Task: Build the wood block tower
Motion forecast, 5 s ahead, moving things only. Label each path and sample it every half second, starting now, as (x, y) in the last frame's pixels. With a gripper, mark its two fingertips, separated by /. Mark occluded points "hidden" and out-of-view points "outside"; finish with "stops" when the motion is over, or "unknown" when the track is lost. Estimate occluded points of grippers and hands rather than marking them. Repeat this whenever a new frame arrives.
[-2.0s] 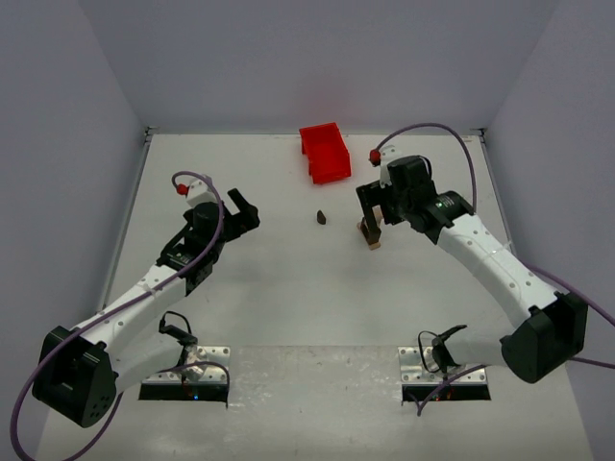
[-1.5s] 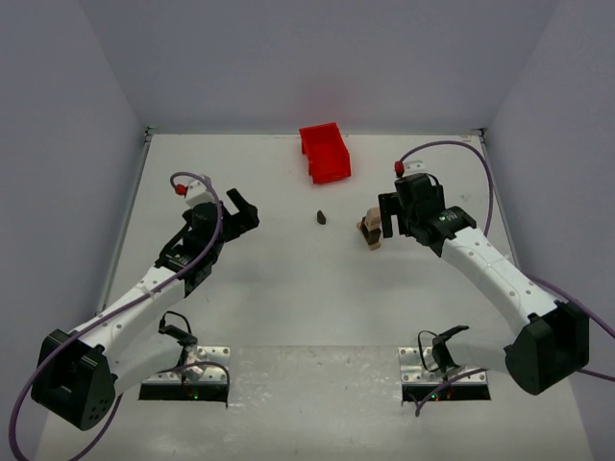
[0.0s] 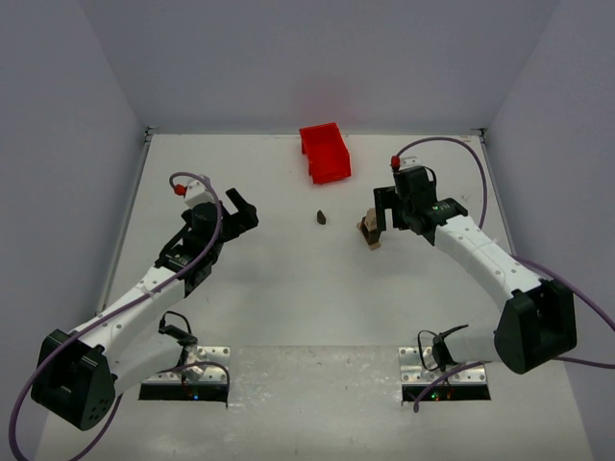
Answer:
robot's right gripper: (382, 219)/(416, 217) (382, 218)/(416, 216) (380, 219)/(414, 216) (379, 219)/(412, 217) (382, 215)/(416, 213) (396, 209)/(431, 210) (387, 213)/(420, 213) (385, 213)/(418, 212) (384, 213)/(417, 212) (385, 212)/(418, 211) (388, 217)/(422, 216)

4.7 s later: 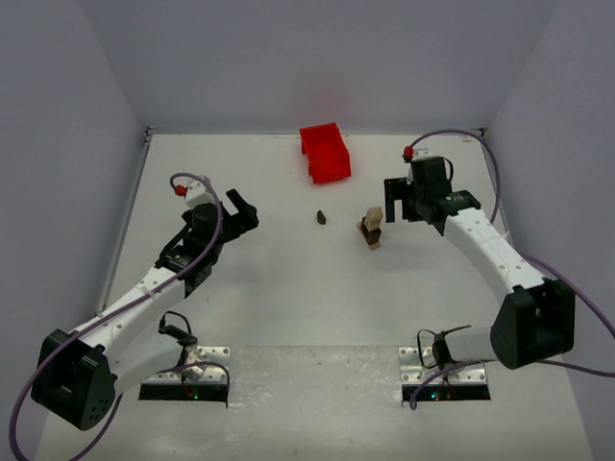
robot's right gripper: (389, 212)/(422, 211) (385, 223)/(417, 222) (382, 224)/(414, 223) (382, 221)/(414, 220) (382, 219)/(414, 218) (382, 219)/(414, 218) (384, 210)/(418, 206) (310, 211)/(338, 193) (307, 229)/(327, 216) (316, 225)/(324, 220) (310, 231)/(312, 229)

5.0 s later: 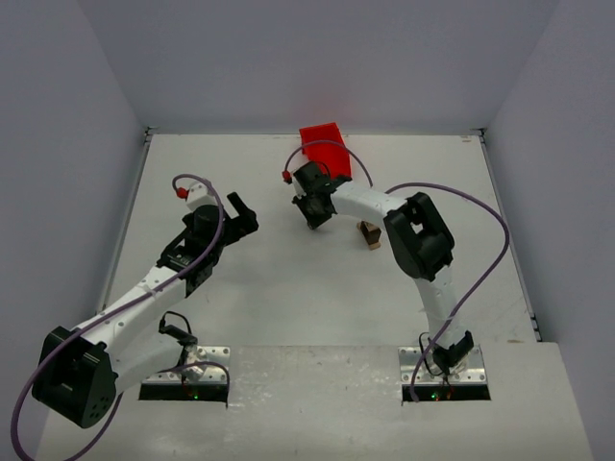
small dark wood block: hidden (294, 253) (281, 272) (279, 269) (279, 269) (279, 269) hidden hidden hidden hidden hidden
robot's left gripper: (223, 224)/(253, 213) (221, 222)/(251, 210) (221, 221)/(250, 210) (221, 221)/(250, 210) (220, 221)/(250, 209) (215, 220)/(244, 207) (201, 227)/(228, 208) stops
robot's right gripper: (311, 226)/(314, 224) (290, 271)/(291, 270) (284, 277)/(286, 276) (281, 272)/(287, 268) (275, 265)/(293, 252) (271, 279)/(290, 258) (268, 275)/(281, 262) (275, 270)/(281, 265) (285, 234)/(291, 230) (367, 183)/(374, 182) (370, 199)/(377, 197)

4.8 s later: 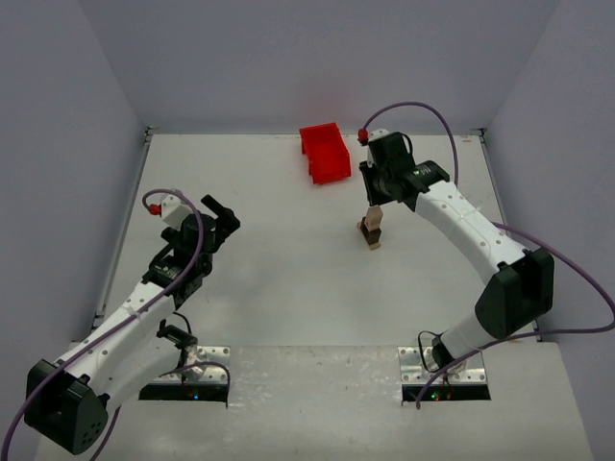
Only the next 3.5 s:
robot's right gripper: (371, 196)/(378, 194) (371, 205)/(379, 204) (371, 206)/(378, 204) (371, 208)/(378, 206) (362, 212)/(390, 204) (381, 196)/(418, 192) (445, 230)/(478, 245) (456, 228)/(486, 248)

